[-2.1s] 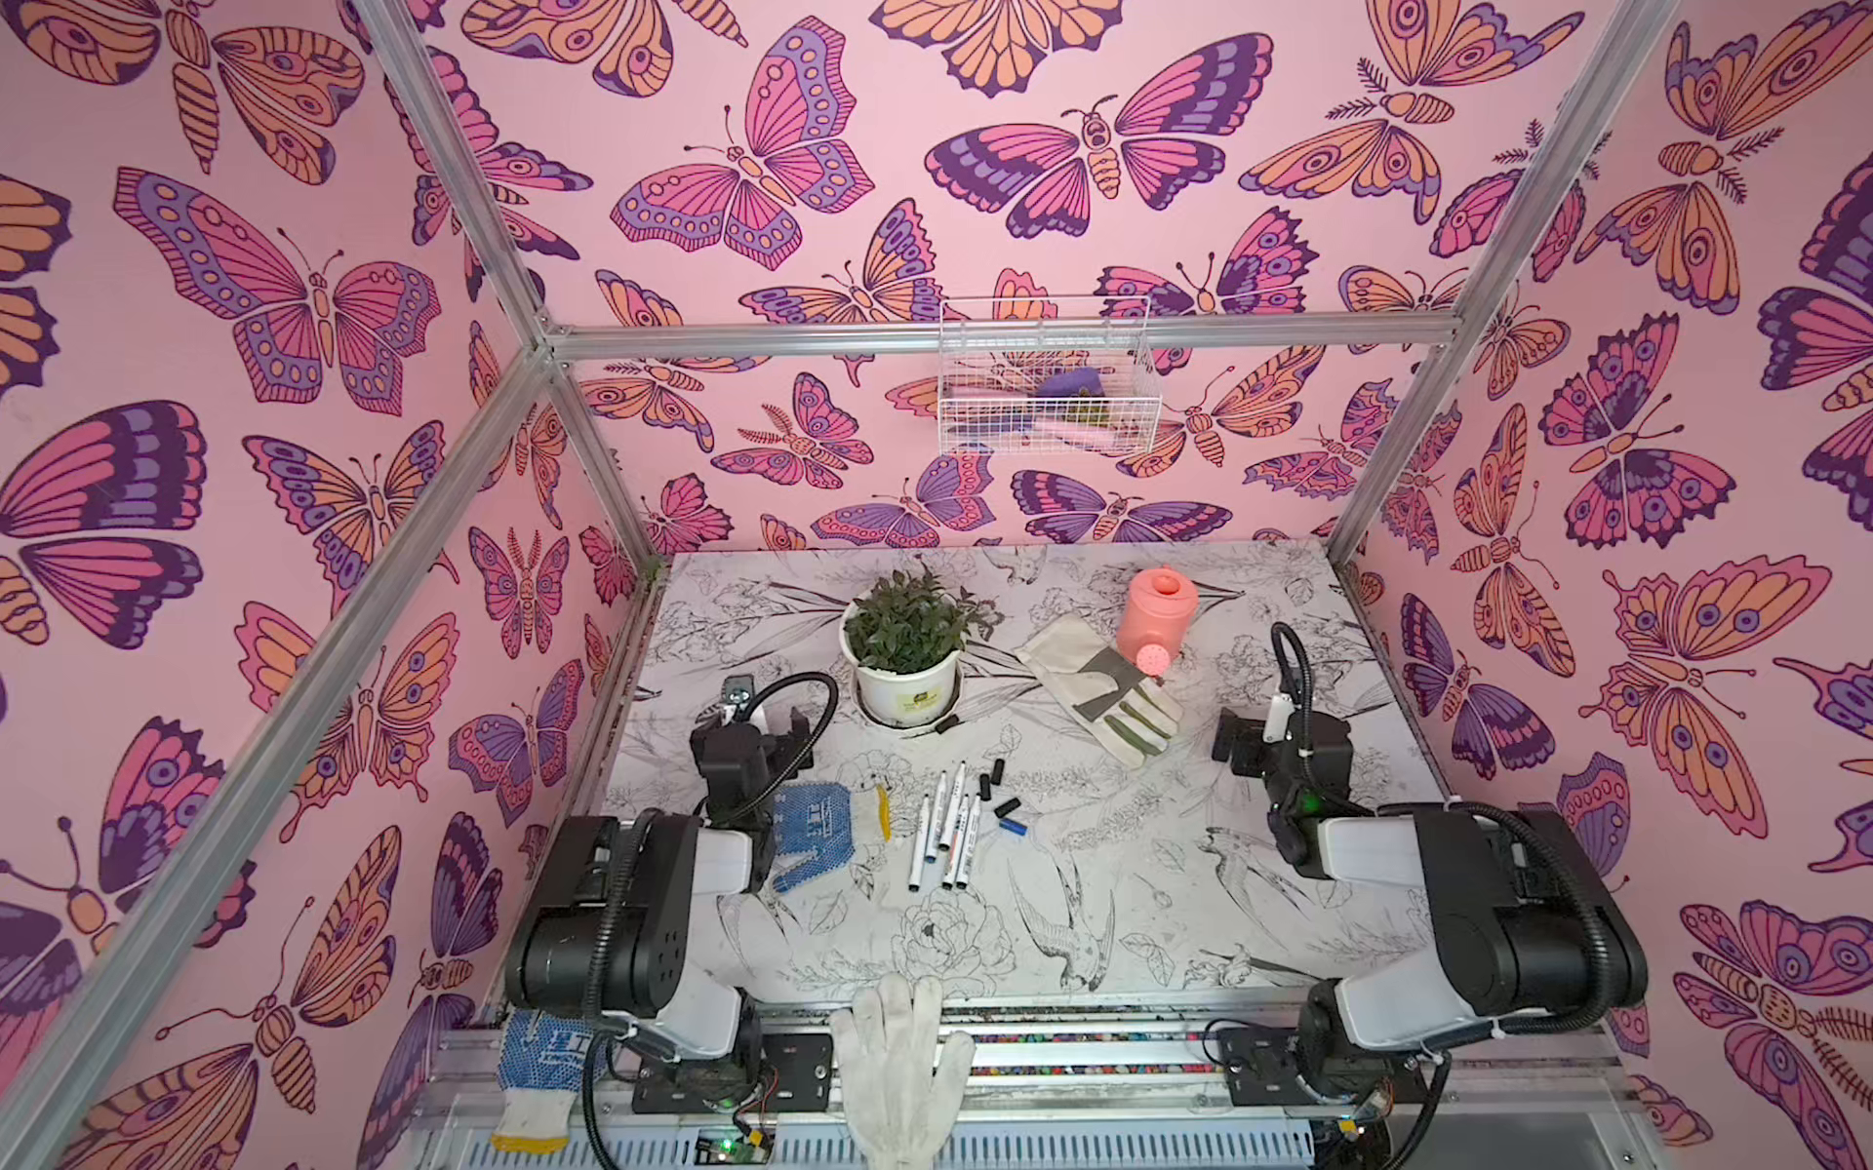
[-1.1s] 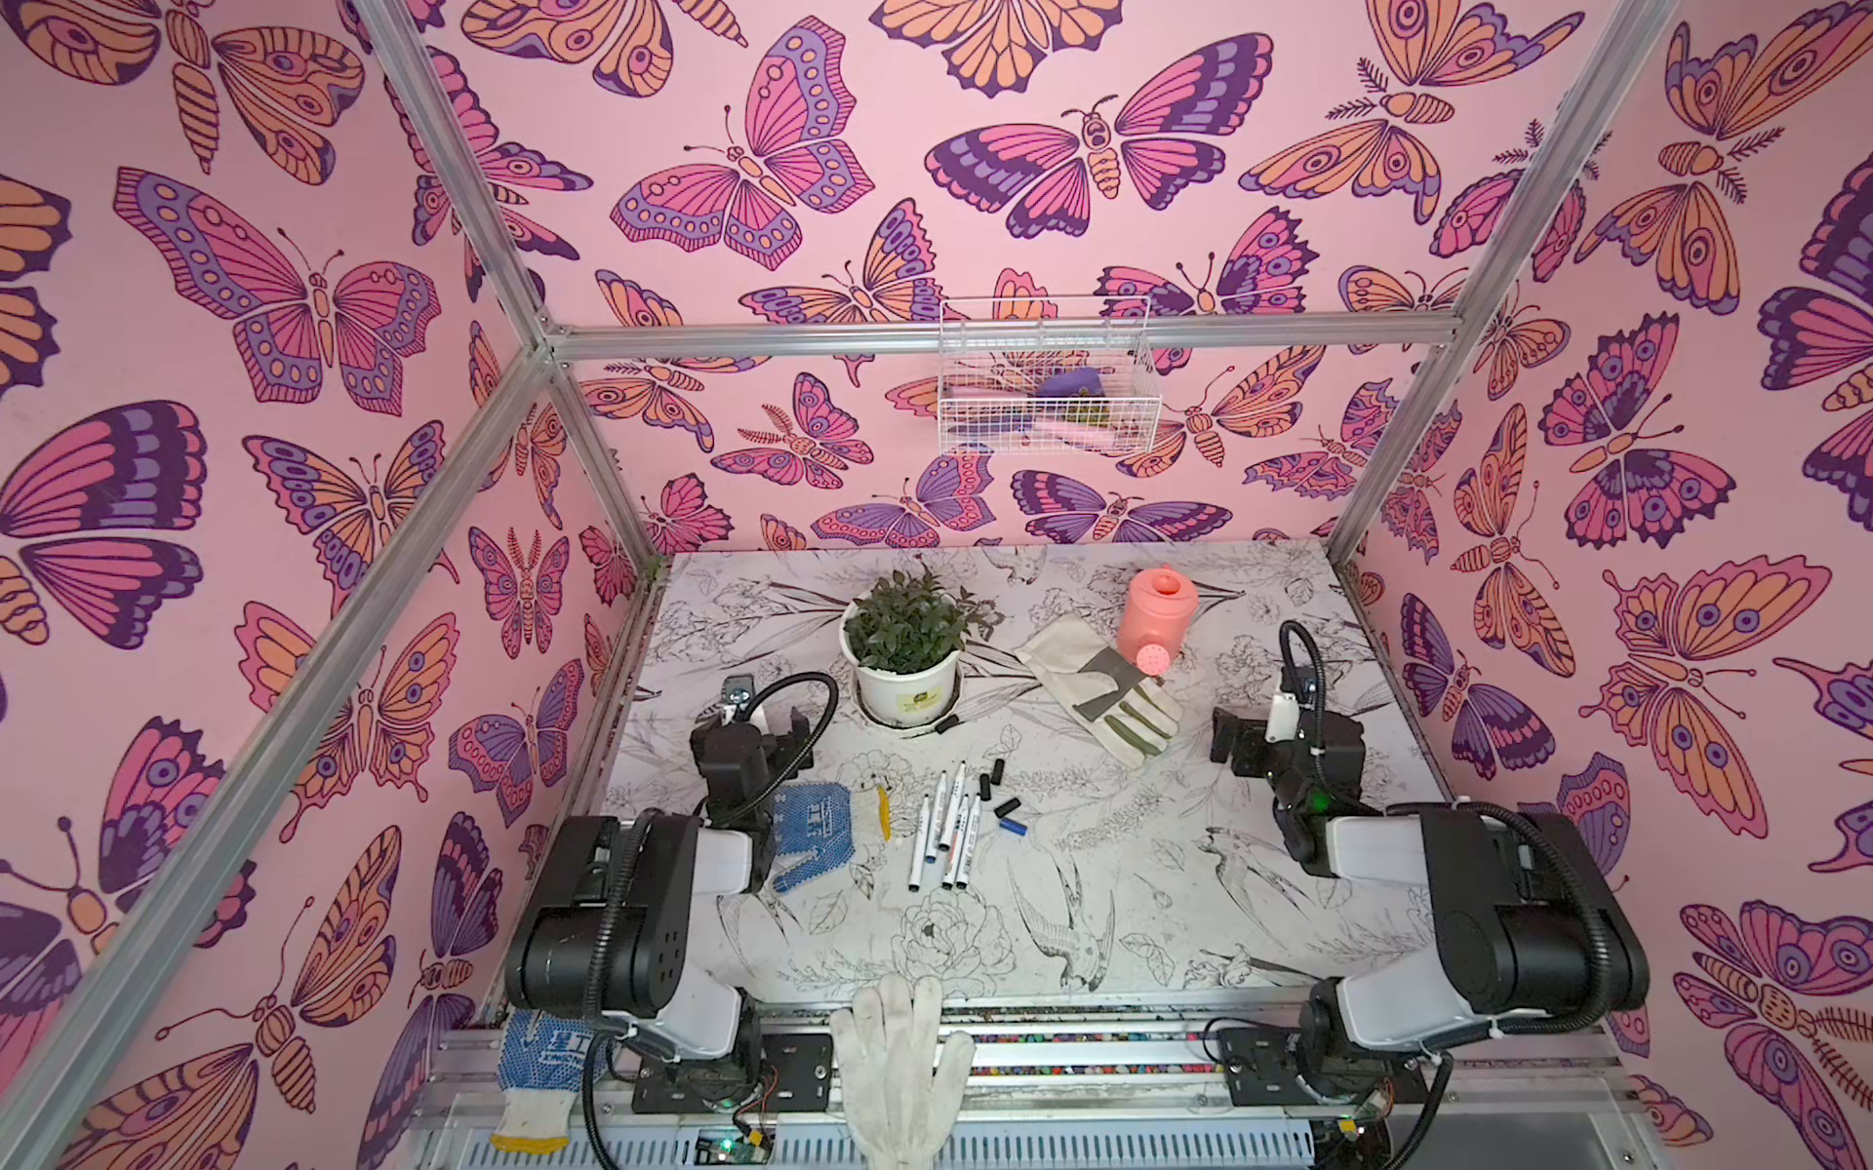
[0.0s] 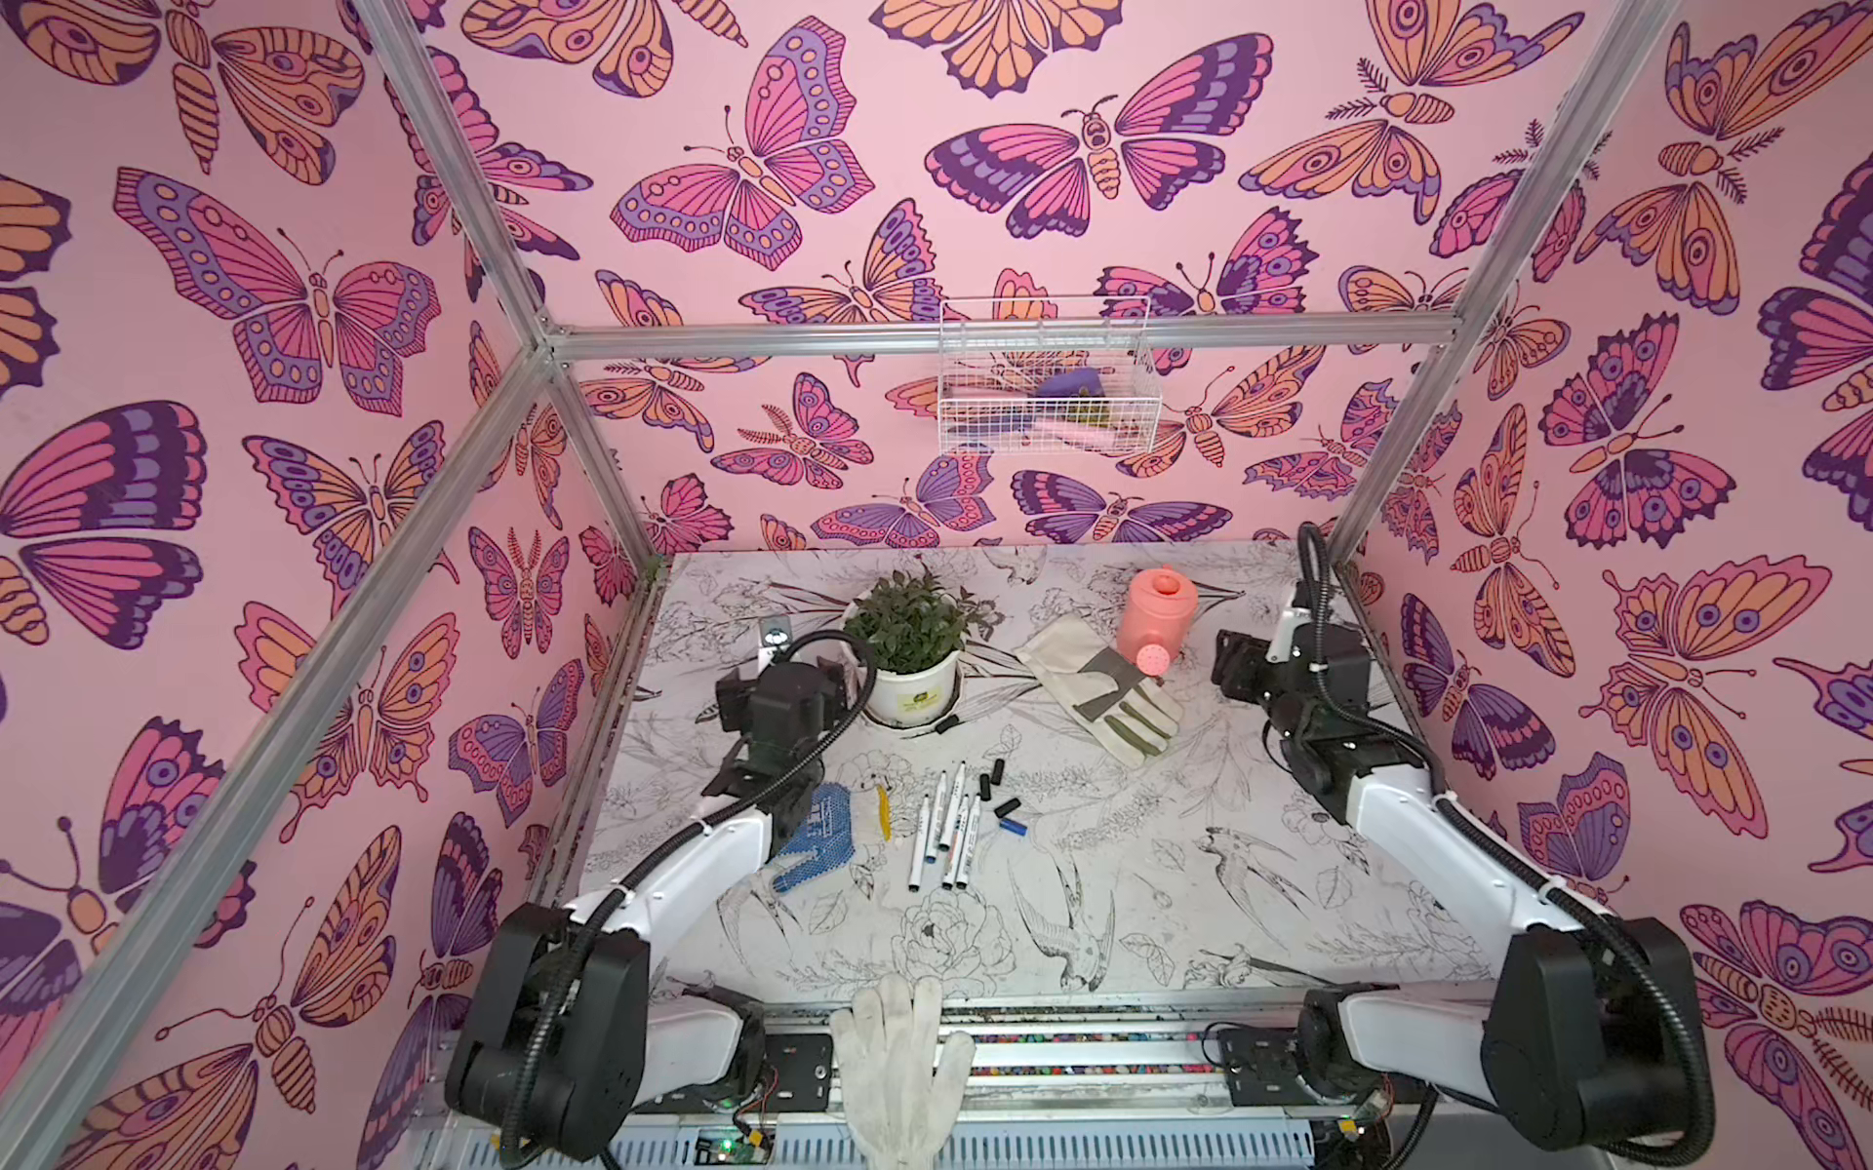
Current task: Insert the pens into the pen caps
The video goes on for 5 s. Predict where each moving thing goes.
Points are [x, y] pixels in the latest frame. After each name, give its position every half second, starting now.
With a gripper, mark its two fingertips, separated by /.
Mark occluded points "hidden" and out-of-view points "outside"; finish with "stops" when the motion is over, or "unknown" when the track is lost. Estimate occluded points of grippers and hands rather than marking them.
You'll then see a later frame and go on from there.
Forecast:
white marker pen: [919, 842] [919, 842] [919, 842] [919, 842] [919, 842] [911, 845] [902, 848] [907, 840] [930, 788] [970, 734] [982, 737]
left gripper: [732, 693]/[834, 682] [814, 769]/[913, 775] [887, 834]/[942, 839] [888, 840]/[936, 844] [889, 846]/[930, 849] [891, 852]/[924, 855] [893, 857]/[919, 860] [898, 849]/[924, 852] [920, 800]/[942, 804] [958, 752]/[976, 759] [970, 752]/[987, 760]
right gripper: [1220, 652]/[1232, 682] [1168, 655]/[1176, 684] [1162, 661]/[1171, 690] [1159, 661]/[1169, 690] [1157, 661]/[1168, 690] [1156, 661]/[1168, 690] [1156, 661]/[1168, 690] [1143, 663]/[1155, 693] [1063, 676]/[1081, 706] [983, 694]/[999, 714] [978, 690]/[992, 711]

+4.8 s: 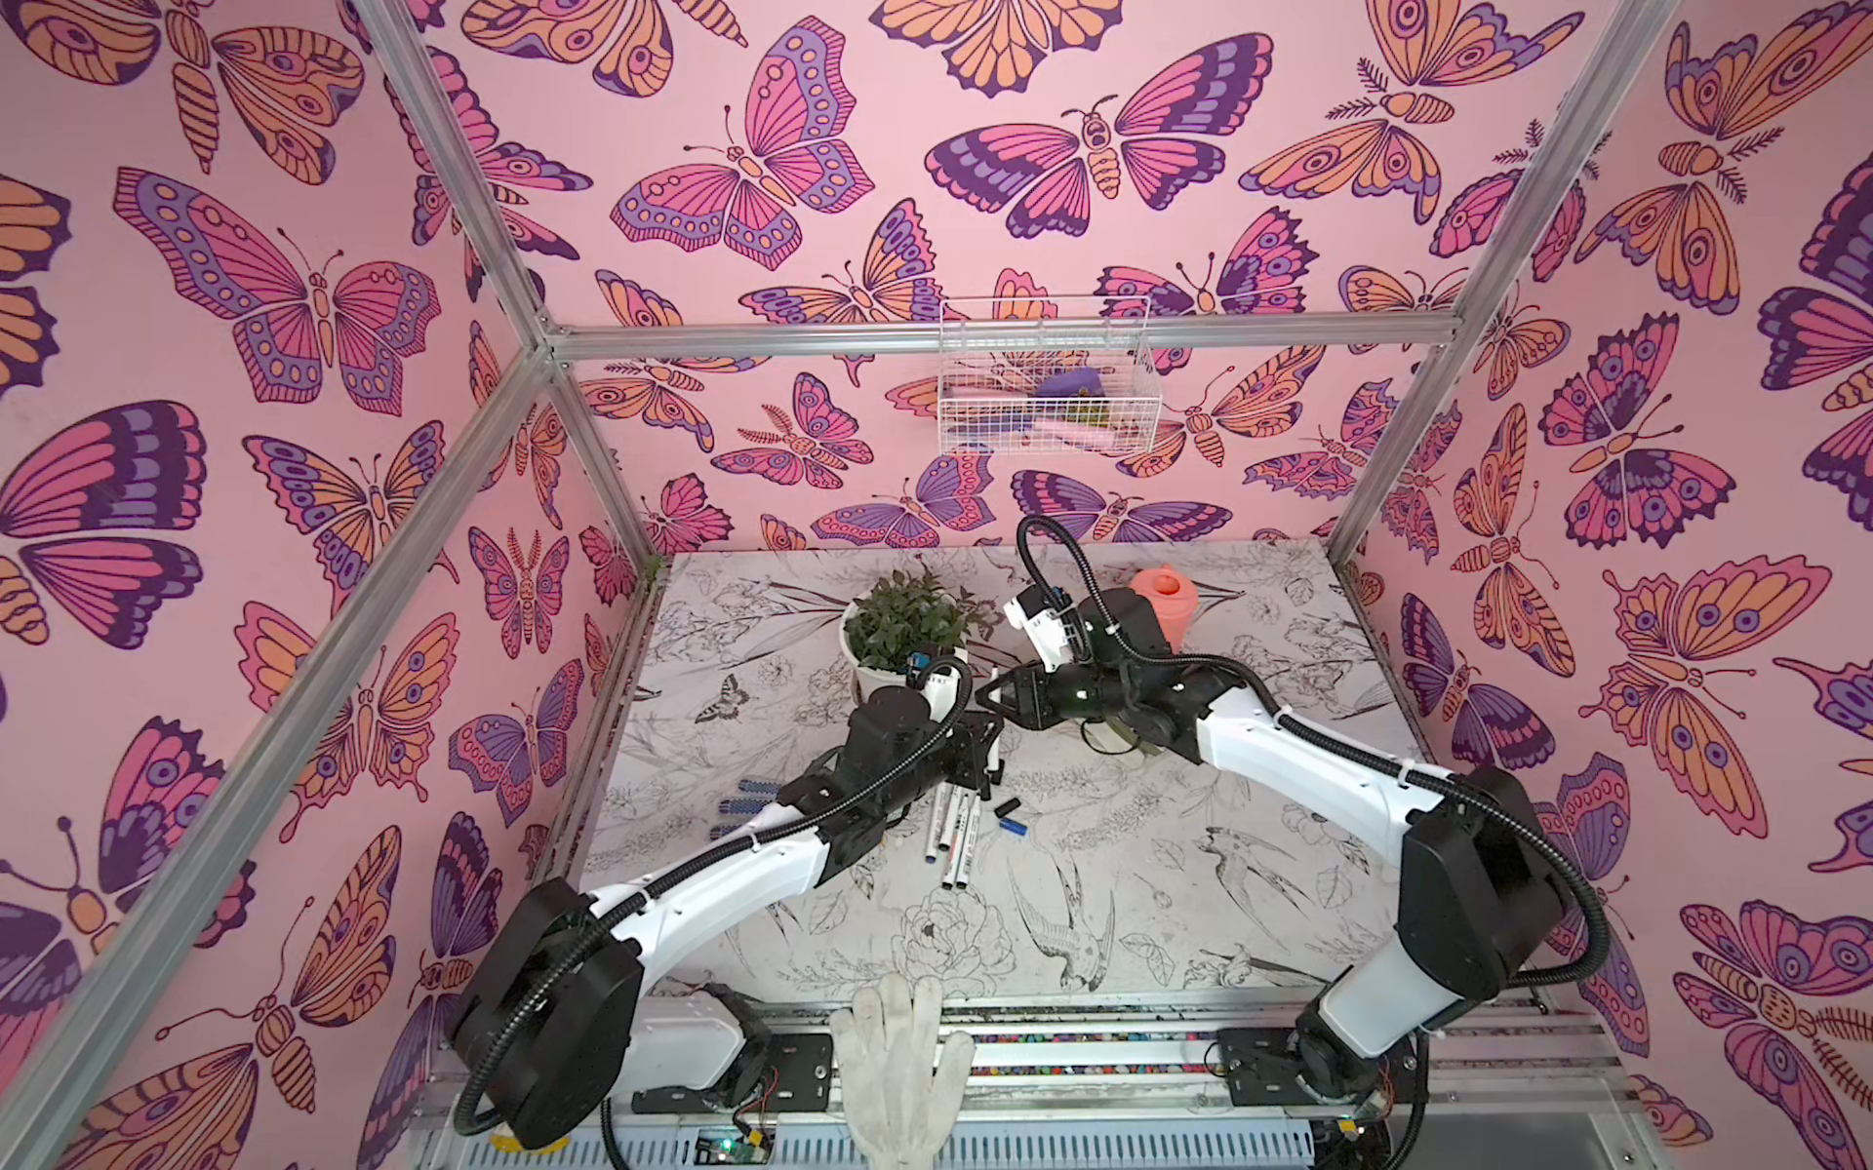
black pen cap: [998, 769] [998, 769] [998, 769] [998, 769] [998, 769] [998, 769] [1000, 771] [1010, 775] [1016, 779] [1027, 788] [1051, 798]
left gripper: [969, 752]/[986, 760] [972, 752]/[989, 760] [976, 743]/[995, 752] [962, 745]/[982, 753] [935, 753]/[956, 761] [909, 760]/[929, 769] stops
right gripper: [978, 690]/[992, 711] [978, 690]/[992, 711] [986, 680]/[996, 700] [989, 694]/[1000, 710] [989, 724]/[1003, 734] [989, 754]/[1006, 757] [993, 768]/[1009, 768] [1001, 772]/[1018, 772] [1007, 778]/[1025, 776] [1018, 788]/[1036, 785] [1042, 798]/[1059, 795]

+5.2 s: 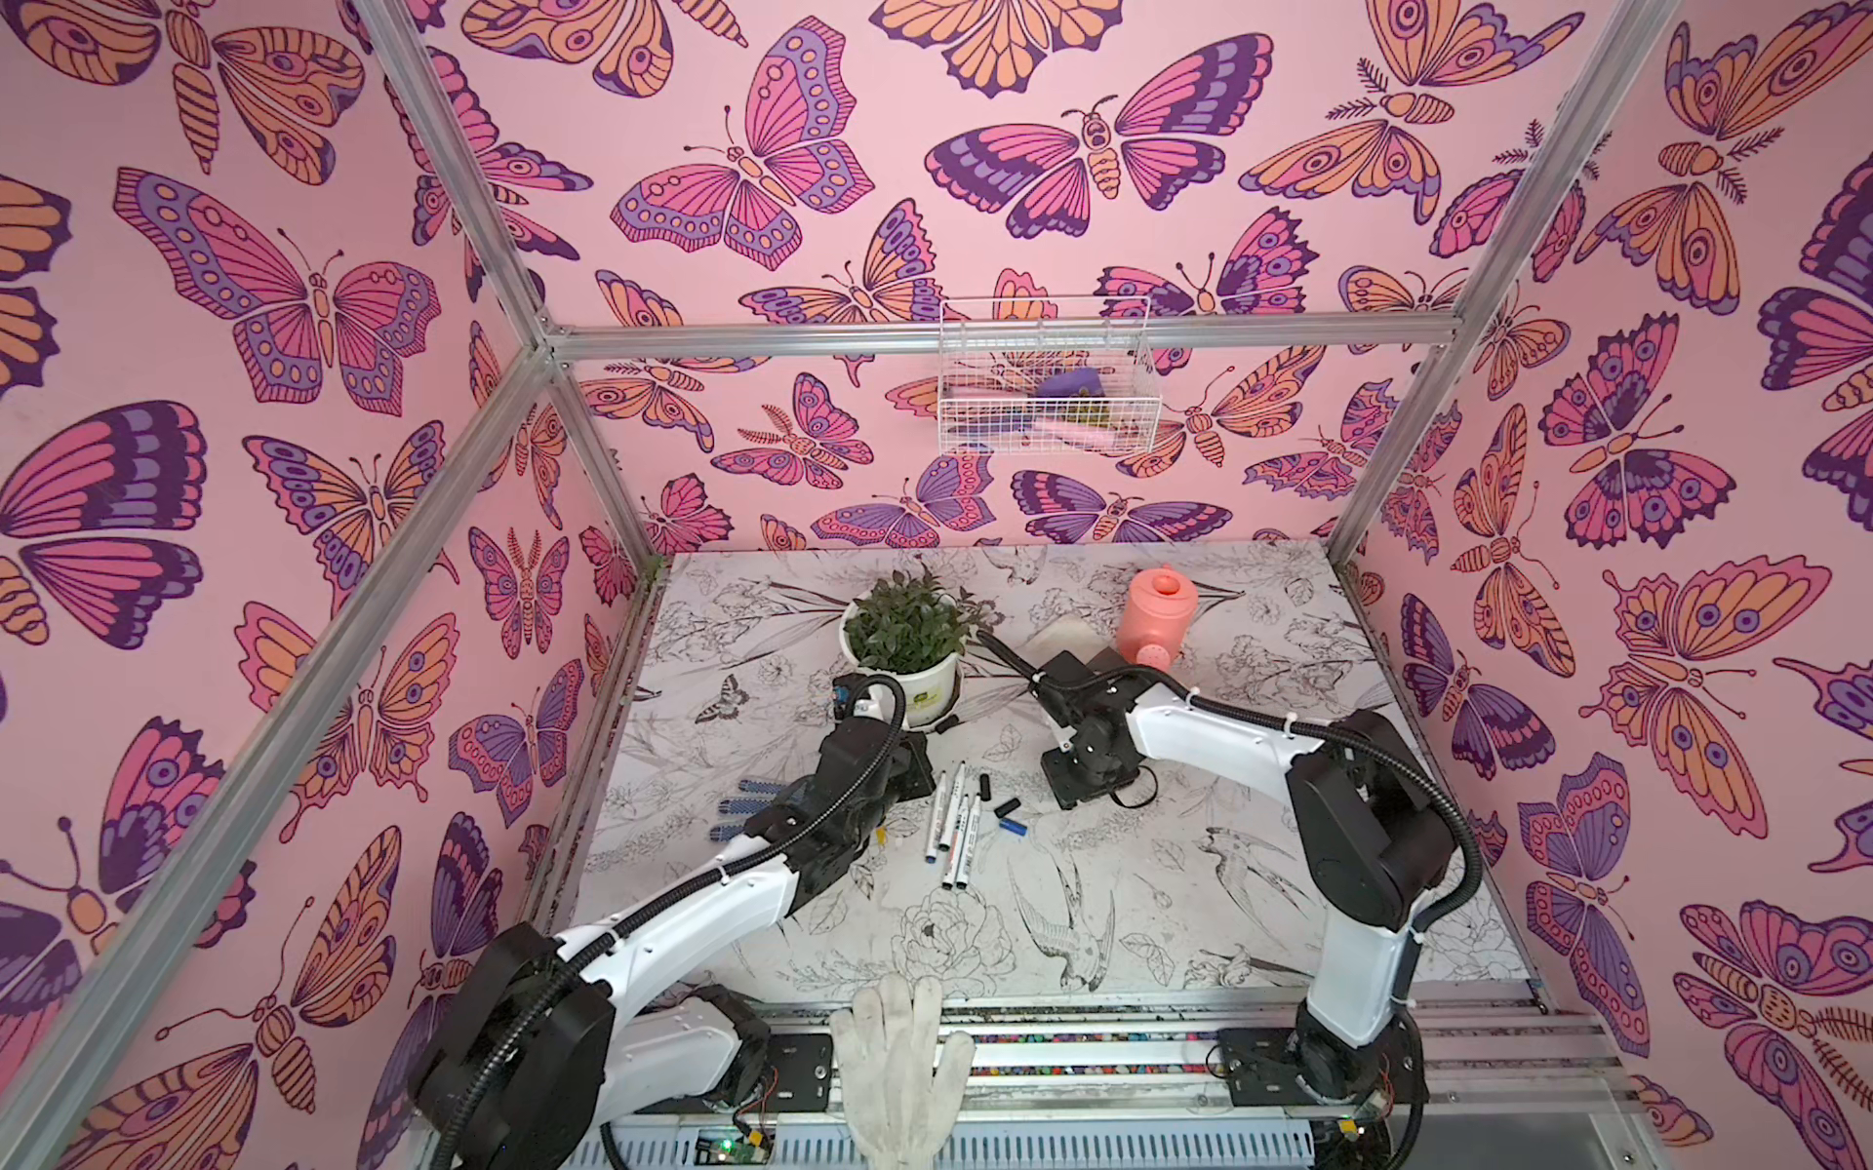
white marker pen: hidden [922, 740] [951, 740] [986, 745] [999, 740] [1001, 736] [1001, 733] [1002, 730] [1005, 728] [1010, 725] [1011, 710]
black pen cap: [1062, 801] [1077, 801] [1079, 767] [1058, 694] [1013, 682] [1011, 682] [1010, 681] [1010, 678] [1011, 677] [1016, 682] [1024, 661]
left gripper: [910, 772]/[931, 781] [915, 772]/[936, 781] [942, 763]/[963, 768] [977, 759]/[997, 765] [991, 753]/[1011, 759] [992, 747]/[1013, 753] [992, 745]/[1013, 751] [993, 742]/[1014, 748] [996, 738]/[1018, 744] [1001, 731]/[1024, 737] [1006, 703]/[1029, 709]
right gripper: [1054, 801]/[1071, 799] [1068, 801]/[1086, 799] [1071, 764]/[1085, 767] [1052, 683]/[1060, 697] [1007, 667]/[1013, 682] [1005, 667]/[1011, 682] [1004, 666]/[1010, 681] [1003, 663]/[1010, 678] [1003, 663]/[1011, 677] [1010, 670]/[1016, 682] [1018, 644]/[1024, 659]

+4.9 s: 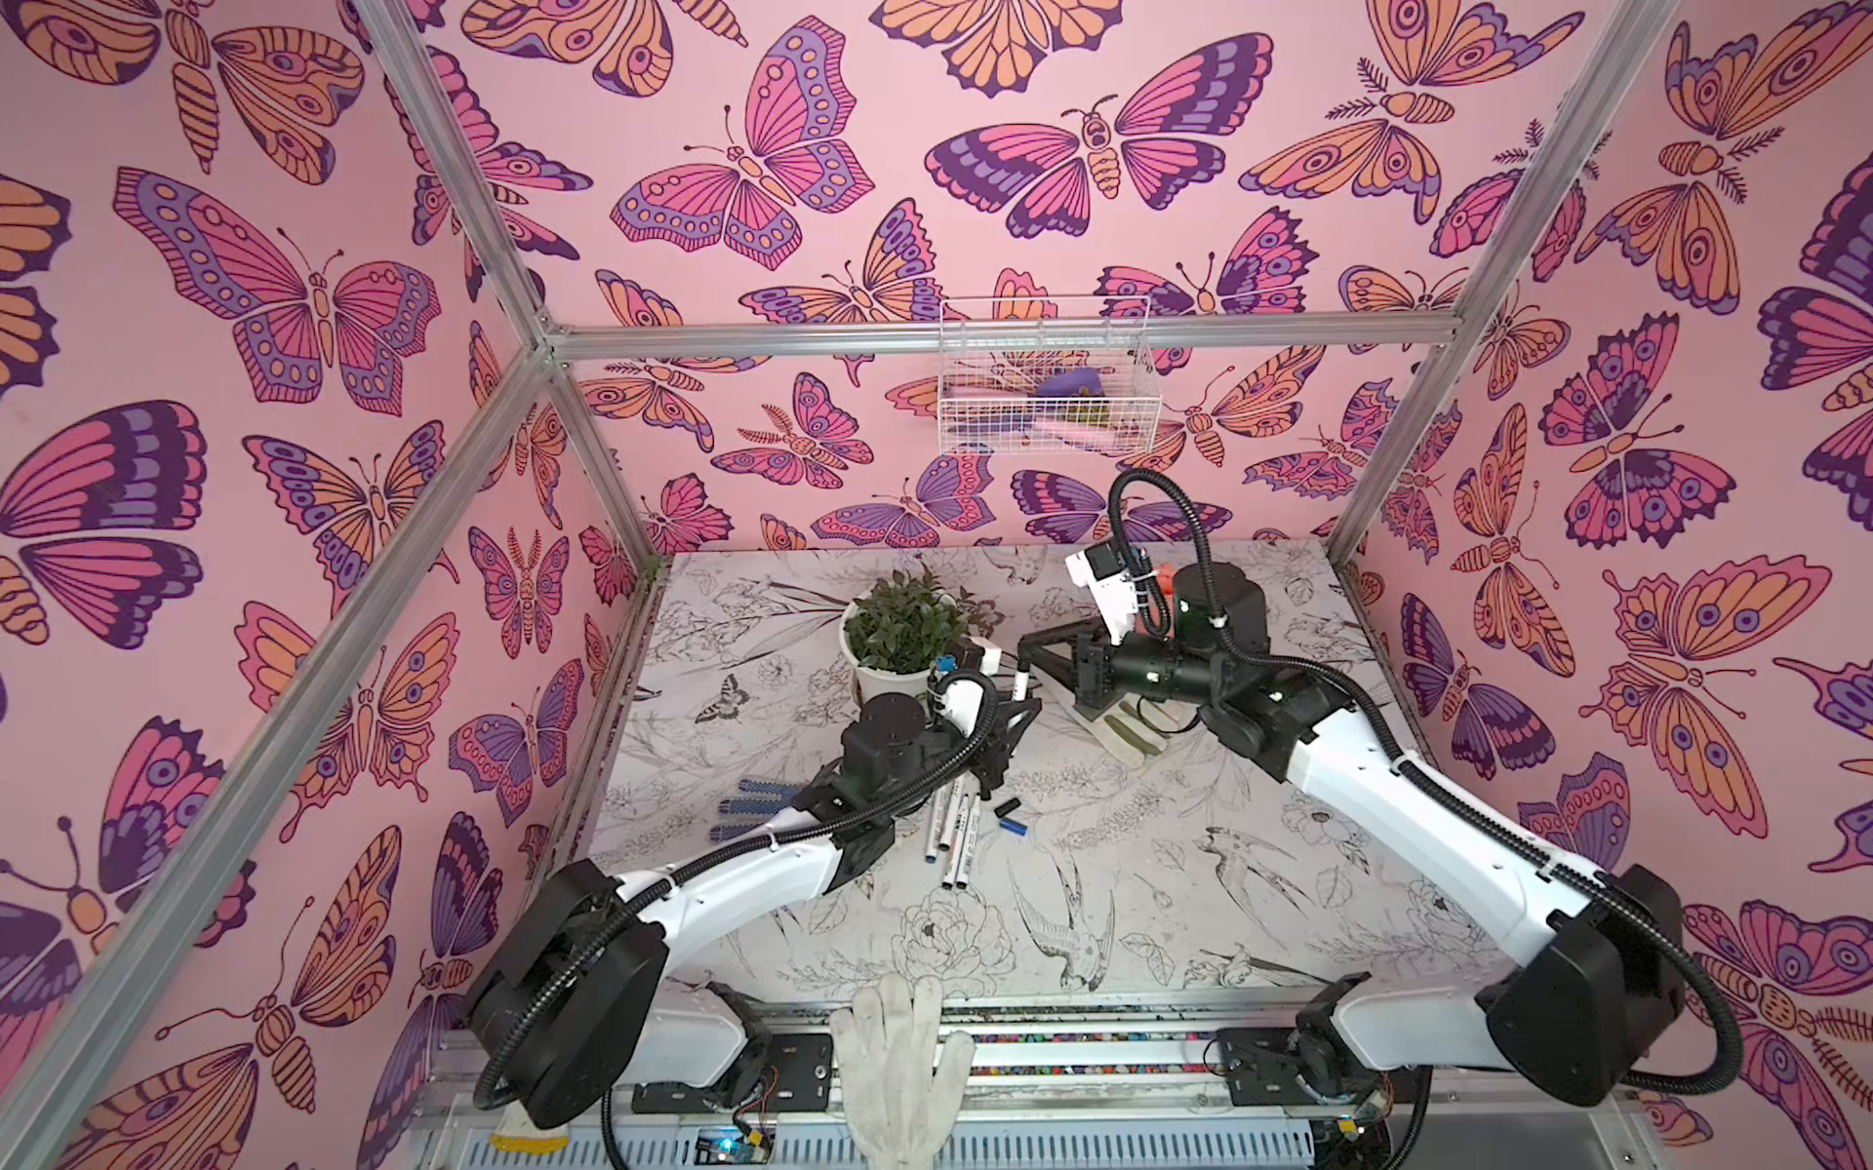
left gripper: [1007, 705]/[1030, 711] [1001, 696]/[1024, 702] [986, 673]/[1010, 676] [1000, 694]/[1023, 699] [1004, 701]/[1029, 705] [1004, 702]/[1028, 707] [1002, 696]/[1024, 702] [997, 687]/[1018, 695] [1005, 686]/[1025, 695] [1017, 720]/[1038, 729] [1021, 727]/[1044, 734]
right gripper: [1018, 643]/[1024, 658] [1016, 646]/[1021, 661] [1013, 682]/[1016, 699] [1024, 633]/[1016, 658] [1008, 637]/[1013, 659] [1001, 646]/[1013, 664] [1002, 637]/[1012, 654] [999, 626]/[1010, 644] [1016, 625]/[1025, 641] [1030, 657]/[1039, 672] [1031, 678]/[1039, 690]

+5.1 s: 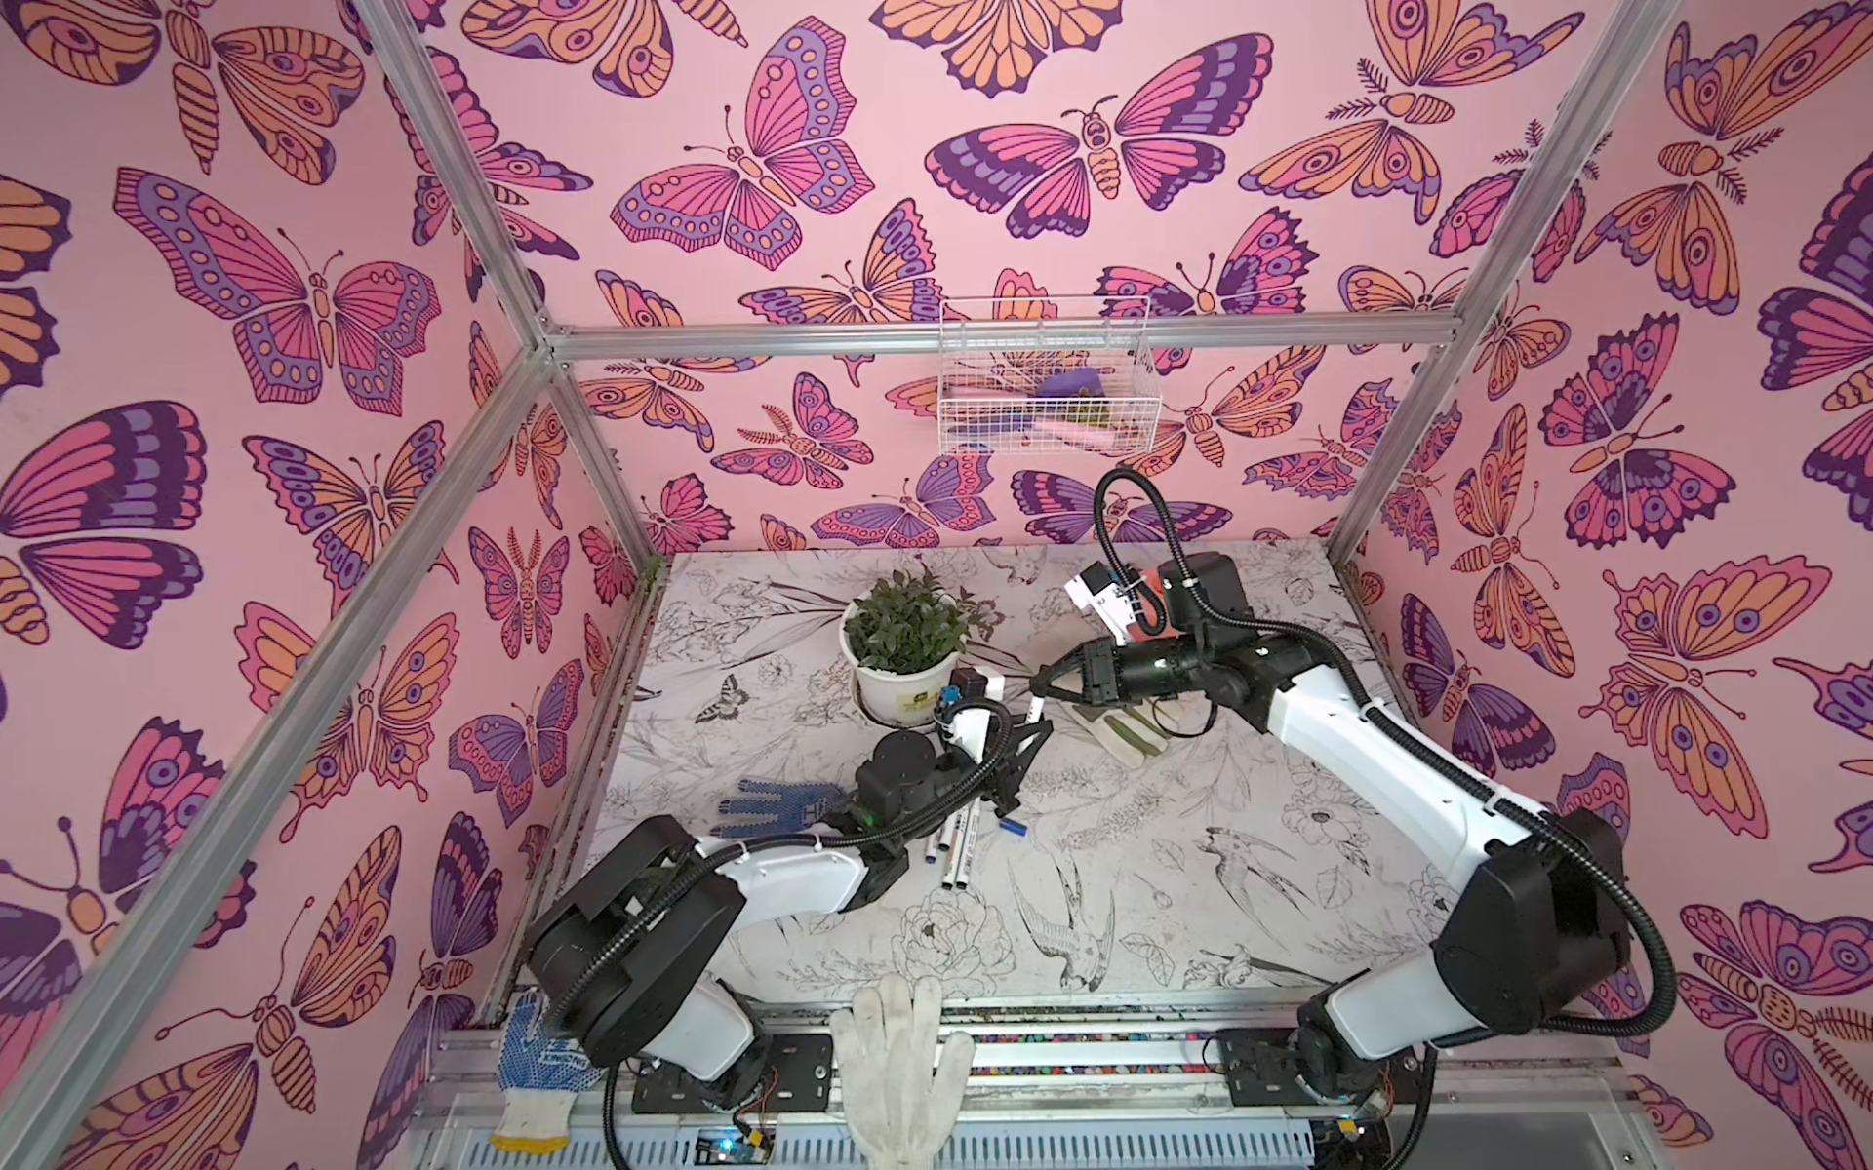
white marker pen: [1027, 731] [1027, 714] [1024, 670] [1017, 668] [1022, 688] [1032, 716] [1039, 734] [1039, 734] [1038, 725] [1034, 698] [1029, 679]
black pen cap: [1039, 687] [1038, 673] [1036, 629] [1029, 627] [1034, 652] [1044, 679] [1051, 697] [1050, 699] [1047, 689] [1045, 661] [1039, 641]
left gripper: [1021, 725]/[1045, 731] [1021, 708]/[1044, 714] [1018, 664]/[1042, 670] [1012, 664]/[1035, 670] [1018, 681]/[1044, 689] [1028, 709]/[1054, 718] [1033, 729]/[1059, 738] [1033, 731]/[1059, 740] [1032, 722]/[1058, 730] [1029, 693]/[1053, 702] [1022, 676]/[1044, 685]
right gripper: [1030, 679]/[1039, 690] [1032, 664]/[1038, 676] [1027, 620]/[1036, 632] [1020, 618]/[1029, 632] [1027, 643]/[1034, 655] [1026, 658]/[1034, 672] [1020, 667]/[1033, 681] [1022, 676]/[1036, 688] [1030, 671]/[1042, 686] [1030, 639]/[1042, 656] [1023, 625]/[1036, 641]

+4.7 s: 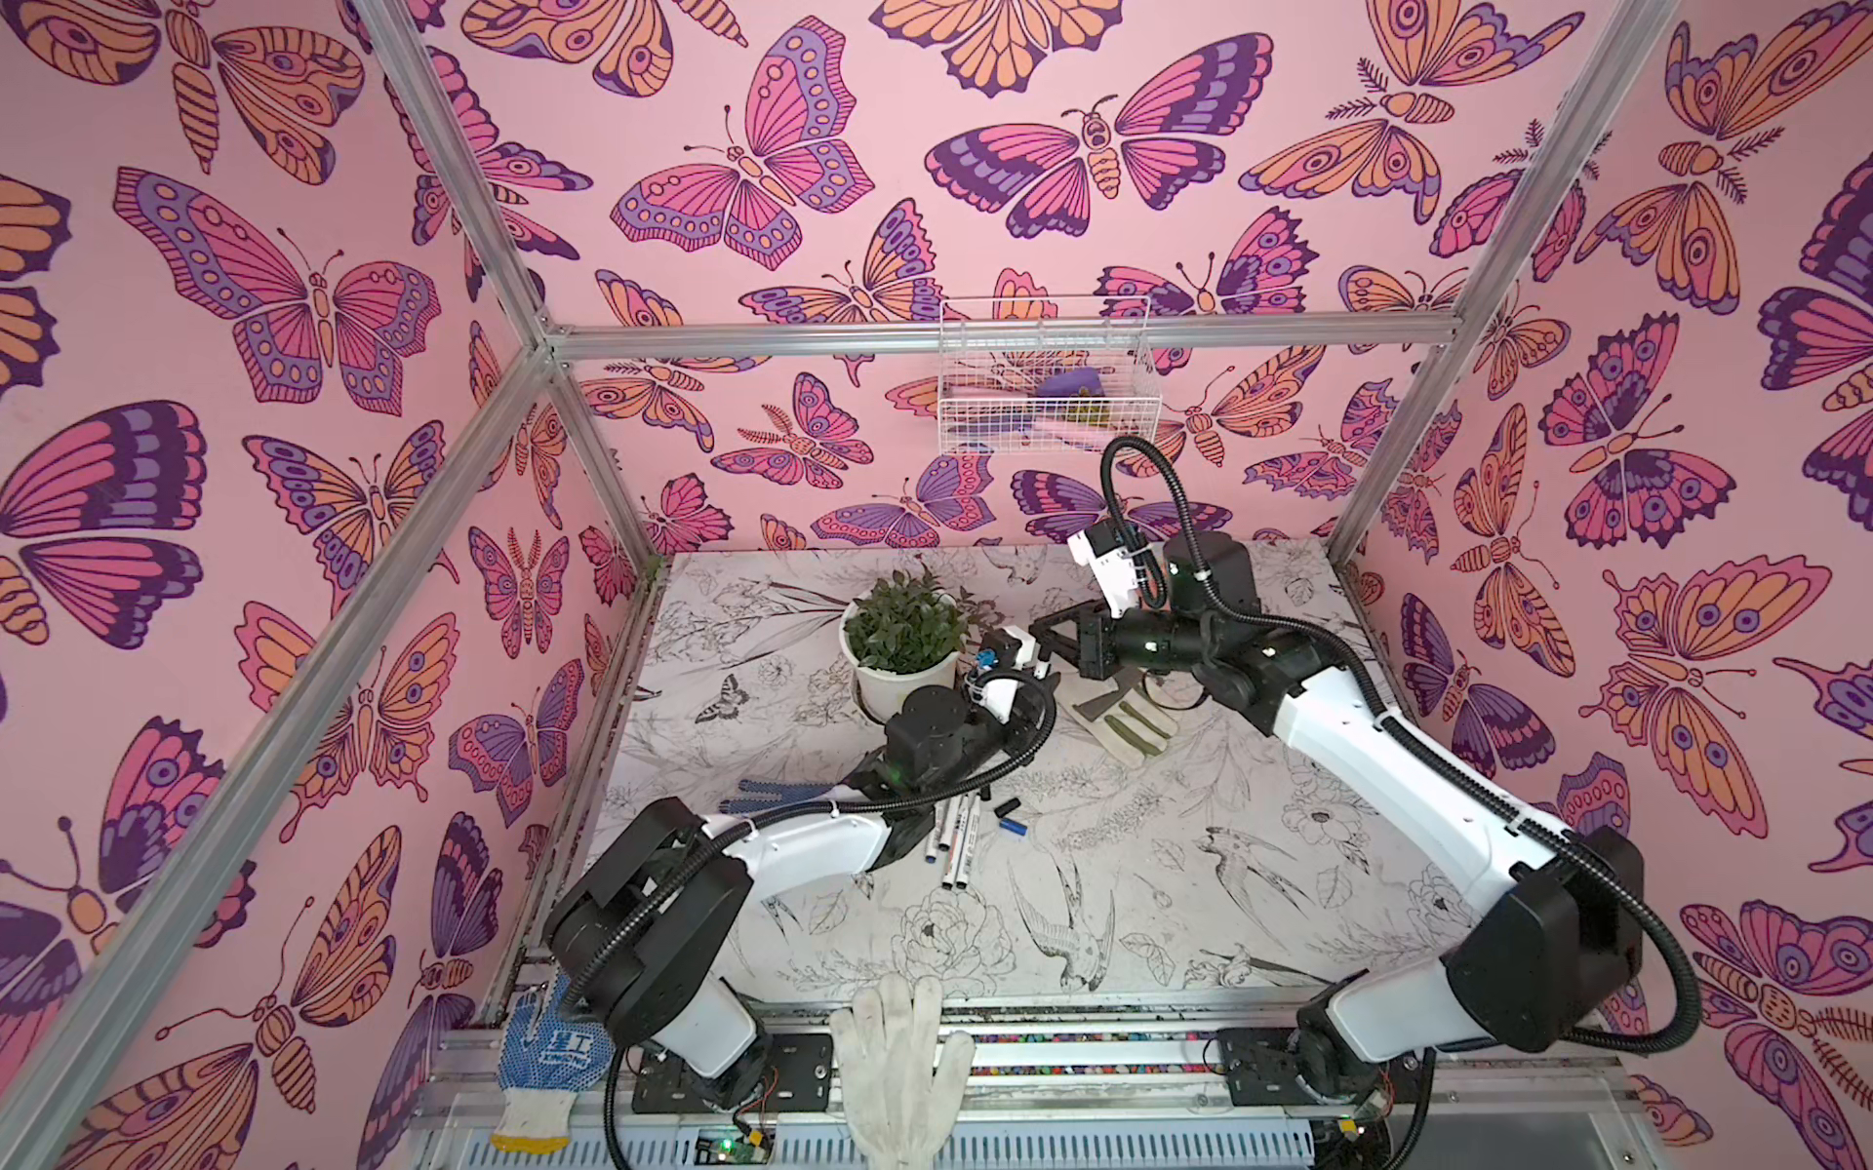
white marker pen: [1033, 687] [1026, 674] [1026, 682] [1030, 702] [1038, 729] [1062, 724] [1086, 720] [1105, 713] [1110, 704] [1086, 697] [1061, 694]
black pen cap: [1045, 649] [1036, 635] [1036, 646] [1041, 667] [1047, 692] [1064, 688] [1083, 684] [1101, 678] [1106, 668] [1090, 662] [1062, 661]
left gripper: [1027, 682]/[1051, 690] [1018, 672]/[1039, 681] [1019, 679]/[1042, 688] [1023, 697]/[1050, 705] [1030, 726]/[1056, 732] [1053, 718]/[1076, 723] [1078, 711]/[1098, 715] [1097, 705]/[1117, 707] [1103, 691]/[1126, 691] [1092, 680]/[1122, 678] [1054, 721]/[1076, 713]
right gripper: [1030, 626]/[1042, 643] [1019, 624]/[1033, 639] [1019, 632]/[1032, 647] [1039, 641]/[1051, 657] [1091, 641]/[1106, 664] [1127, 639]/[1145, 673] [1146, 639]/[1166, 680] [1140, 659]/[1159, 694] [1131, 684]/[1149, 711] [1123, 701]/[1145, 725] [1126, 703]/[1147, 726]

